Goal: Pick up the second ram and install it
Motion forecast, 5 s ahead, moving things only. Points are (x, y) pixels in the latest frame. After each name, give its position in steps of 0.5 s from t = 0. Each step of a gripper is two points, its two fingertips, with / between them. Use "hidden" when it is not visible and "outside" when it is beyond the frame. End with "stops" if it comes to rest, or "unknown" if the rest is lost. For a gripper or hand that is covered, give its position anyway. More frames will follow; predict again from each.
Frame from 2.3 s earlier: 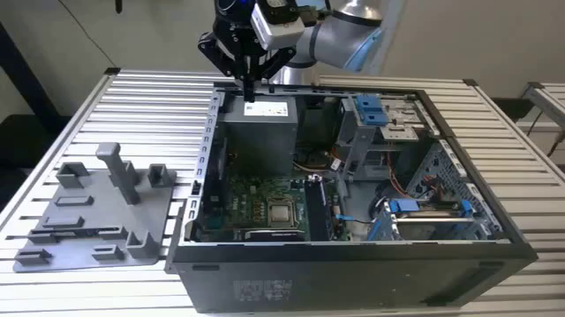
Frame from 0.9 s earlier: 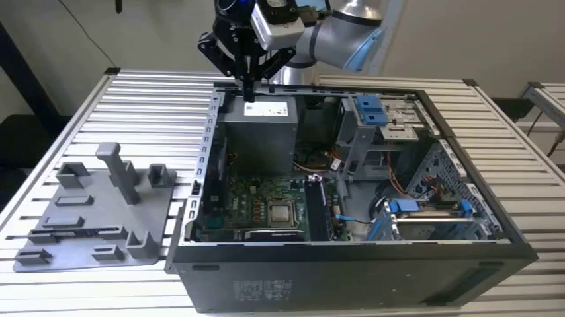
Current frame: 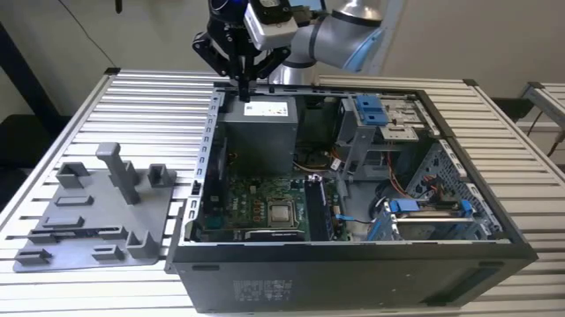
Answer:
gripper: (245, 97)/(245, 97) (237, 97)/(237, 97) (229, 97)/(228, 97) (221, 97)/(221, 97) (214, 97)/(213, 97) (206, 97)/(205, 97) (194, 97)/(194, 97) (181, 97)/(180, 97) (169, 97)/(168, 97) (159, 98)/(158, 98) (150, 98)/(149, 98)

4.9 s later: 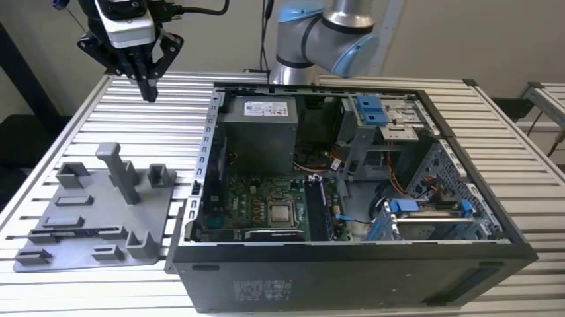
gripper: (151, 98)/(151, 98) (142, 98)/(142, 98) (132, 98)/(132, 98) (122, 98)/(122, 98) (112, 98)/(112, 98) (103, 99)/(103, 99) (96, 99)/(96, 99) (90, 99)/(89, 99) (83, 99)/(83, 99) (76, 99)/(76, 99) (69, 99)/(68, 99)

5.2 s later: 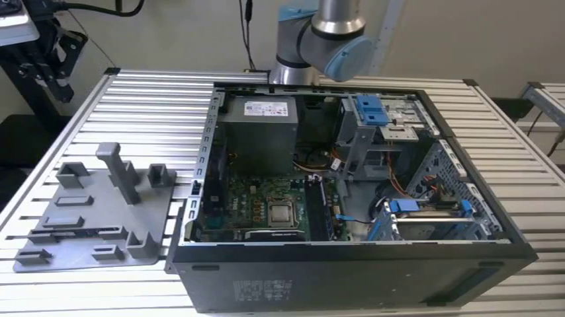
gripper: (66, 99)/(65, 99) (59, 99)/(59, 99) (58, 99)/(57, 99) (57, 100)/(57, 100) (54, 104)/(54, 104) (50, 107)/(50, 107) (45, 111)/(45, 111) (39, 118)/(39, 118) (33, 126)/(33, 126) (26, 135)/(26, 135) (20, 143)/(19, 143)

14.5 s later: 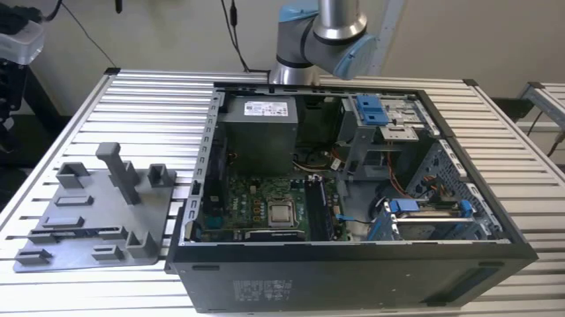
gripper: (10, 150)/(9, 150) (8, 152)/(8, 152) (10, 154)/(10, 155) (14, 155)/(13, 155) (14, 155)/(14, 155) (15, 156)/(14, 156) (15, 156)/(15, 156) (19, 152)/(19, 153) (22, 147)/(21, 148) (17, 148)/(17, 148) (13, 152)/(13, 153)

